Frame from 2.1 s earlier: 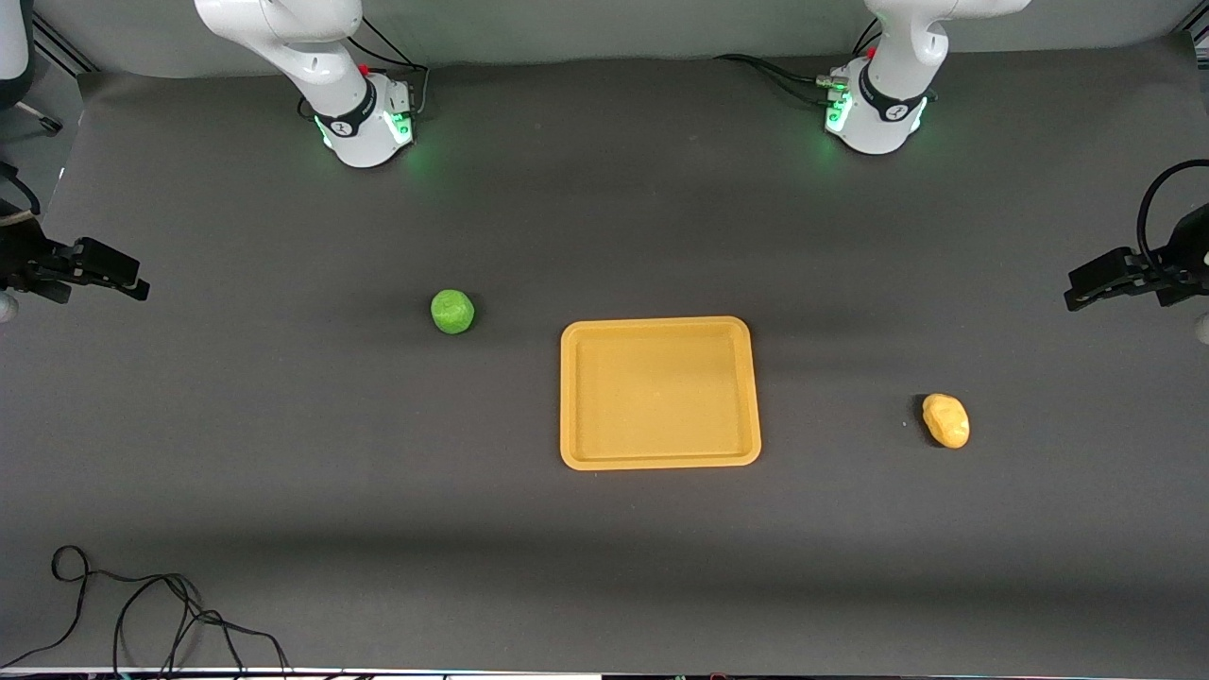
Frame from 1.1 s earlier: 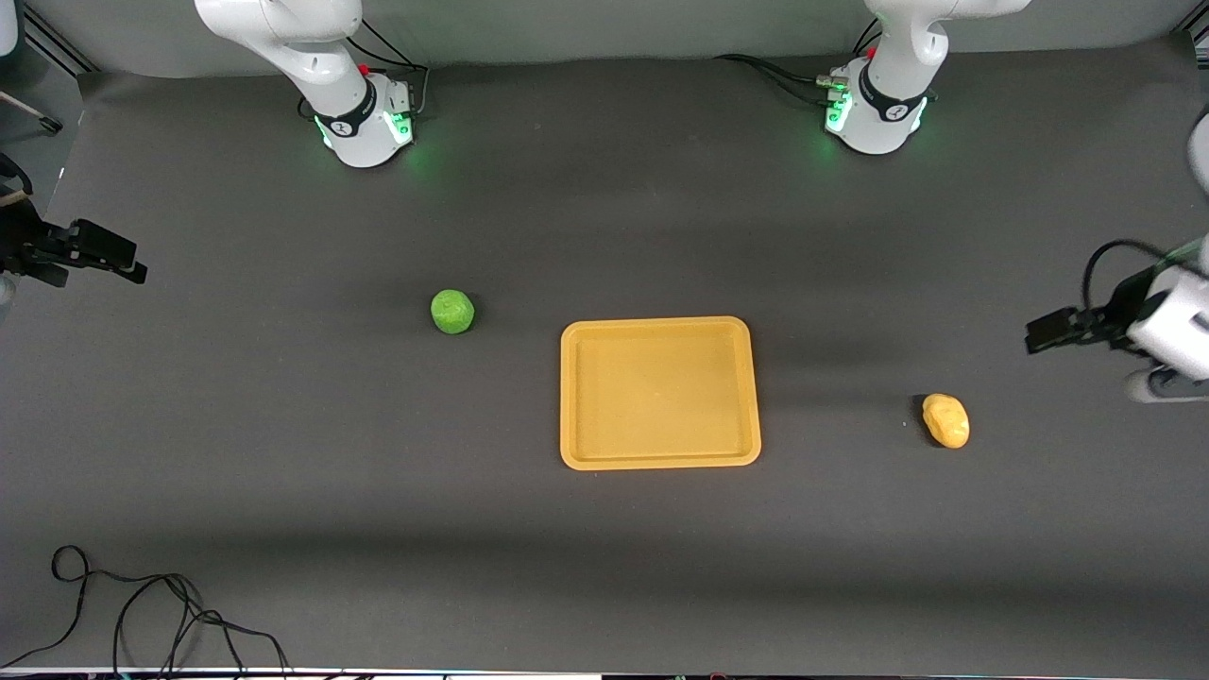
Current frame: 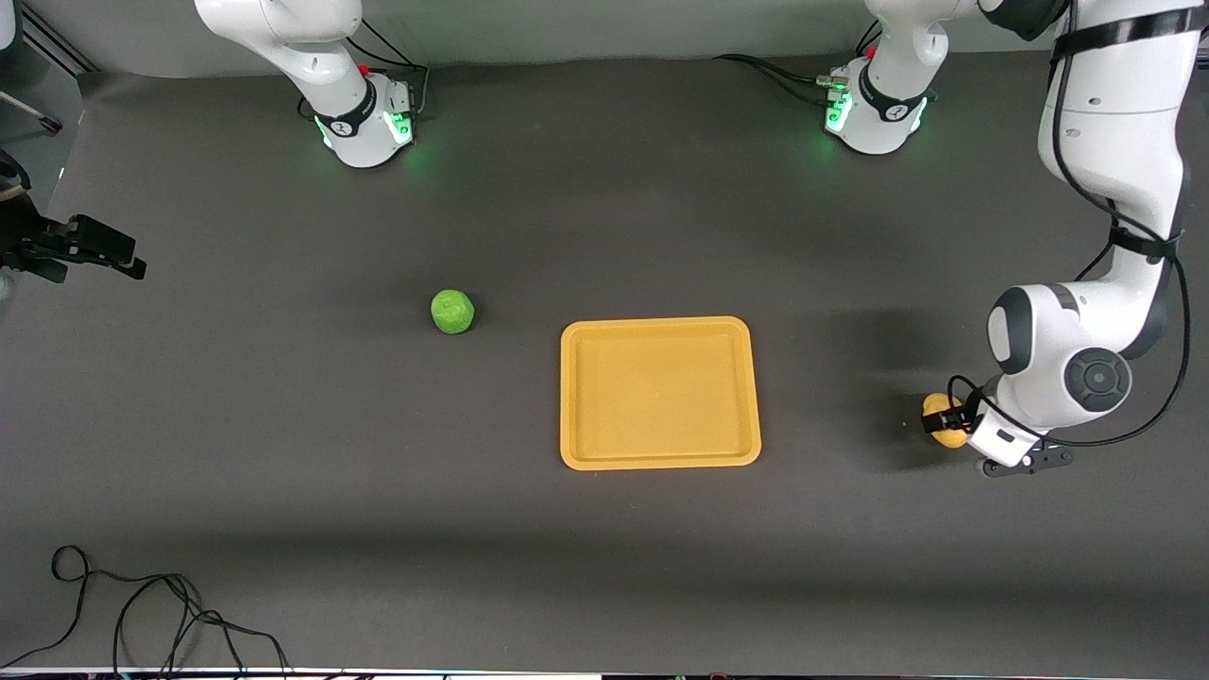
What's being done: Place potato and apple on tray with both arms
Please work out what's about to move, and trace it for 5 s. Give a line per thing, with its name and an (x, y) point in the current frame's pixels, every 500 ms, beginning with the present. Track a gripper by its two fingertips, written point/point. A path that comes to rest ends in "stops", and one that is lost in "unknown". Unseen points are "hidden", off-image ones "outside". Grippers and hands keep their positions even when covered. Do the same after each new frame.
yellow potato: (946, 419) (941, 419) (863, 391) hidden hidden hidden (723, 395) stops
robot's left gripper: (933, 425)/(983, 415) (935, 425)/(968, 418) (844, 400)/(878, 388) (735, 395)/(768, 384) (708, 396)/(740, 389) (712, 398)/(746, 391) (711, 398)/(761, 387) (814, 395)/(875, 379) (941, 364)/(1013, 354) (1007, 334)/(1086, 328) (1042, 317)/(1123, 308)
robot's right gripper: (67, 275)/(140, 272) (69, 275)/(141, 273) (73, 275)/(144, 273) (132, 273)/(202, 270) (309, 221)/(377, 222) (353, 205)/(416, 200) (387, 259)/(445, 255) (426, 307)/(476, 303) (427, 315)/(474, 313) (433, 316)/(472, 314) (416, 316)/(454, 316)

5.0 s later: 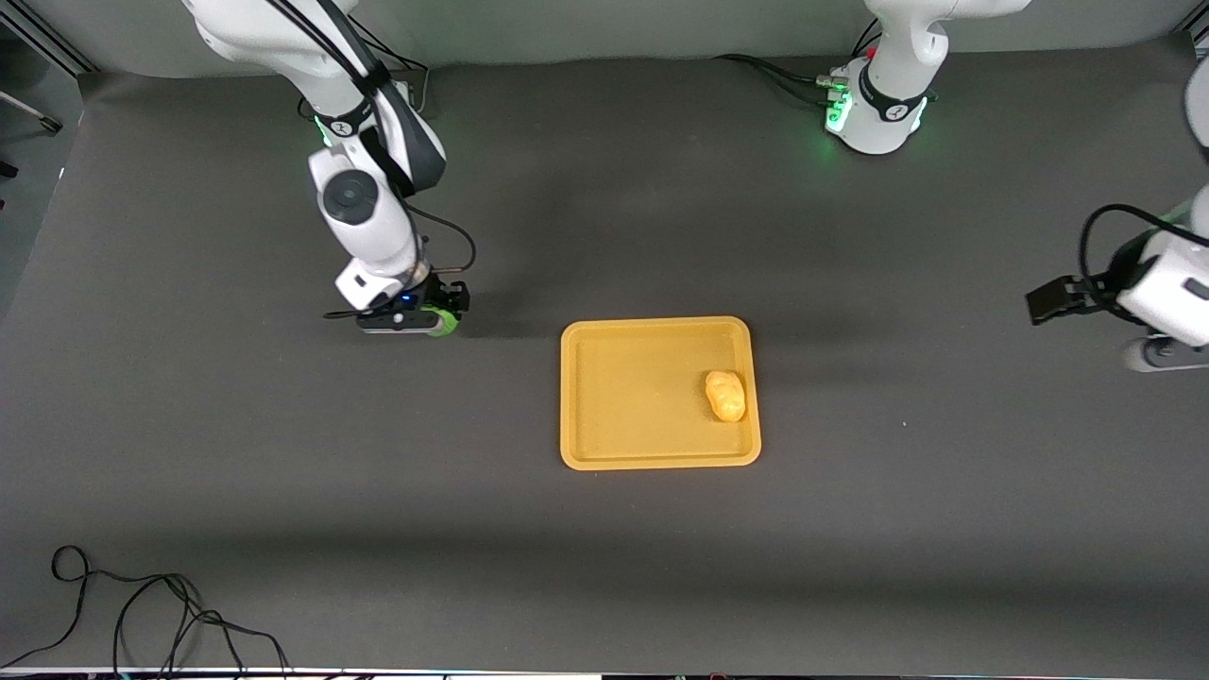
green apple: (436, 314) (420, 321) (550, 369) (603, 380) (646, 390) stops
robot's left gripper: (1037, 317)/(1119, 308) (1067, 316)/(1151, 308) (1062, 313)/(1147, 306) (1066, 313)/(1152, 308) (1038, 306)/(1124, 306) (1031, 308)/(1112, 306) (1036, 313)/(1117, 313) (1040, 313)/(1122, 313) (1034, 313)/(1116, 313) stops
robot's right gripper: (419, 316)/(456, 316) (397, 318)/(444, 320) (533, 364)/(579, 372) (617, 371)/(658, 380) (626, 389)/(664, 397) (625, 395)/(665, 402) (614, 376)/(666, 389) (519, 316)/(584, 329) (269, 290)/(343, 292) (109, 273)/(181, 272) (88, 282)/(160, 280)

